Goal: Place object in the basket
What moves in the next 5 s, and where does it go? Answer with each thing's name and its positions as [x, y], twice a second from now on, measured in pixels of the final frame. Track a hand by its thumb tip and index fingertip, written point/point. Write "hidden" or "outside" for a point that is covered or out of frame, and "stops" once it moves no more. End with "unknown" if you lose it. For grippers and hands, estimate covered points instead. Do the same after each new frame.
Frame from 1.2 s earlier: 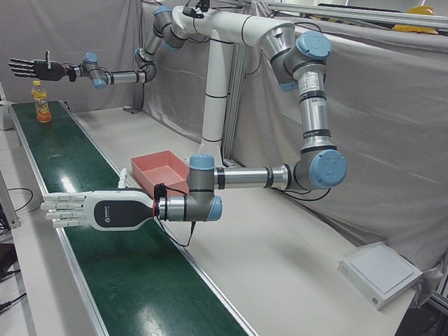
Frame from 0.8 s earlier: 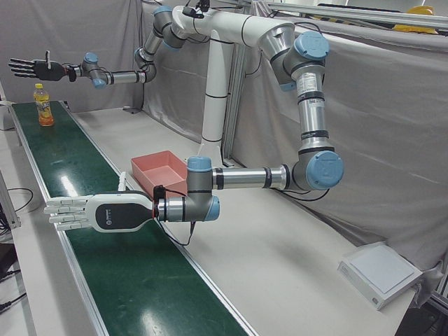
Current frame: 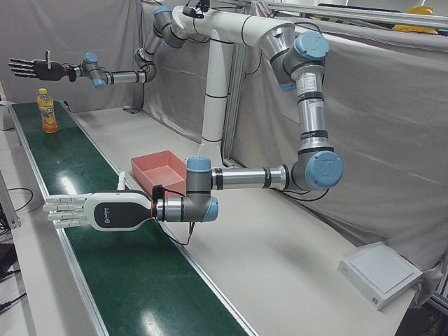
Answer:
orange drink bottle with yellow cap: [47, 112] [50, 116] [53, 120] [56, 125] [59, 130] [62, 136] [66, 141] [70, 148] [74, 154] [78, 161] [84, 169]
right robot hand: [123, 172]/[46, 200] [123, 173]/[46, 201] [122, 174]/[47, 202] [124, 172]/[46, 199] [124, 170]/[46, 196] [122, 169]/[47, 194] [120, 168]/[47, 192] [119, 165]/[46, 188] [118, 163]/[45, 184] [118, 160]/[44, 180] [115, 156]/[42, 174]

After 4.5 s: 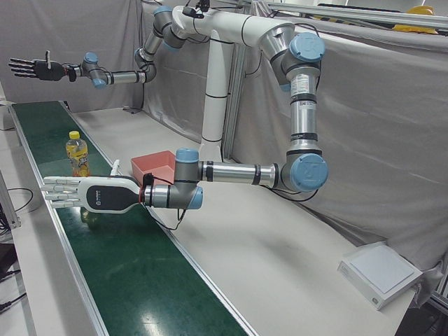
orange drink bottle with yellow cap: [78, 161] [84, 169] [89, 176] [94, 178] [104, 169] [119, 147] [134, 137] [149, 138] [156, 136] [158, 134] [162, 144]
right robot hand: [118, 160]/[44, 180] [115, 156]/[42, 174] [112, 154]/[46, 168] [108, 157]/[67, 160] [114, 149]/[86, 146] [128, 130]/[104, 126] [143, 122]/[121, 118] [156, 125]/[138, 122] [165, 122]/[146, 120] [171, 116]/[139, 114] [173, 109]/[124, 109]

